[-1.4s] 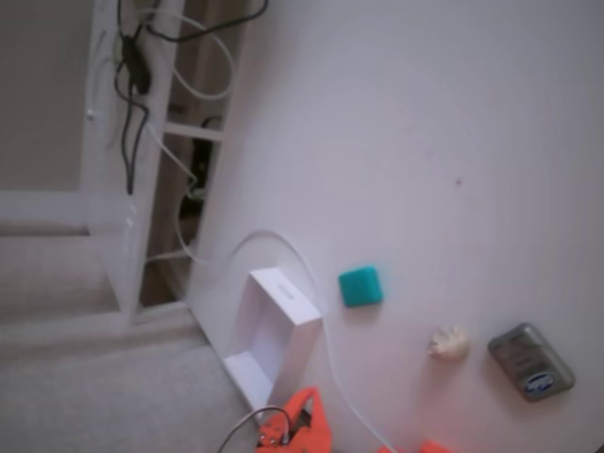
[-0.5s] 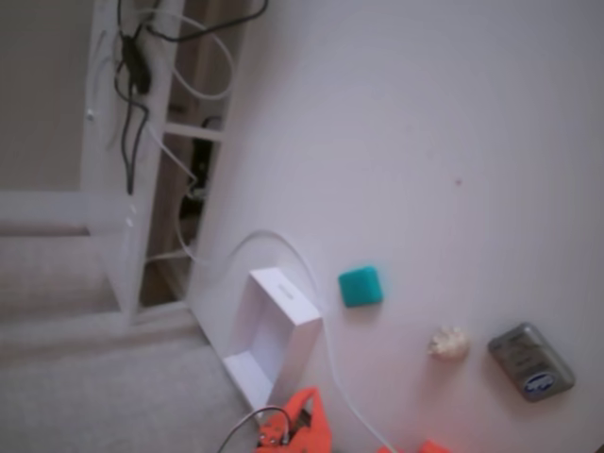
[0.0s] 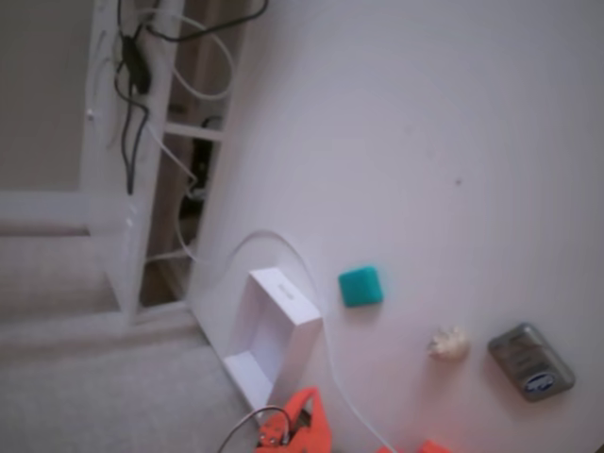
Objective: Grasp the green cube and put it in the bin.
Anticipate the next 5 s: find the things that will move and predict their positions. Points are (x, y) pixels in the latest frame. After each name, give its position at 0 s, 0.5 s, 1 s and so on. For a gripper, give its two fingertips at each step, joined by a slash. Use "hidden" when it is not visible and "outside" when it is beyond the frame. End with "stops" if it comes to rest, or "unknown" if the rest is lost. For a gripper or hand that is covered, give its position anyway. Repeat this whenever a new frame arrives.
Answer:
green cube: (361, 287) (361, 287) (361, 287) (361, 287) (361, 287) (361, 287) (361, 287) (360, 286) (351, 280) (309, 273) (268, 266)
orange gripper: (311, 389)/(316, 388) (270, 386)/(294, 387) (229, 384)/(272, 387) (168, 387)/(231, 393) (203, 336)/(252, 368) (300, 273)/(333, 330) (341, 253)/(371, 315) (352, 255)/(379, 309) (343, 256)/(367, 297) (300, 253)/(326, 287) (256, 250)/(286, 277)

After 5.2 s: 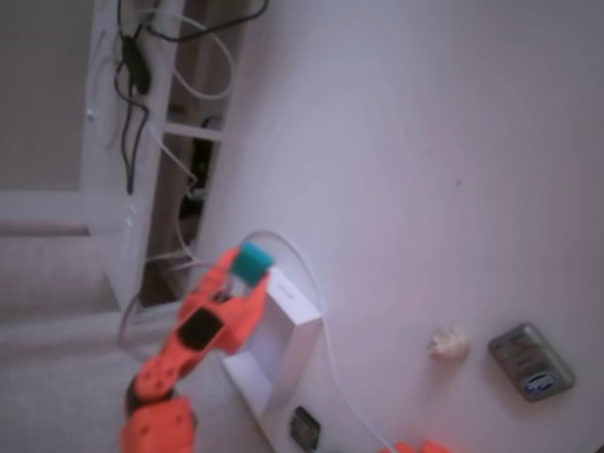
green cube: (251, 263) (261, 283) (271, 302) stops
orange gripper: (239, 248)/(270, 273) (219, 292)/(257, 306) (198, 336)/(245, 340) (182, 376)/(237, 372) (215, 391)/(267, 389) (264, 380)/(304, 385) (277, 382)/(305, 385) (290, 384)/(305, 384) (300, 386)/(306, 384) stops

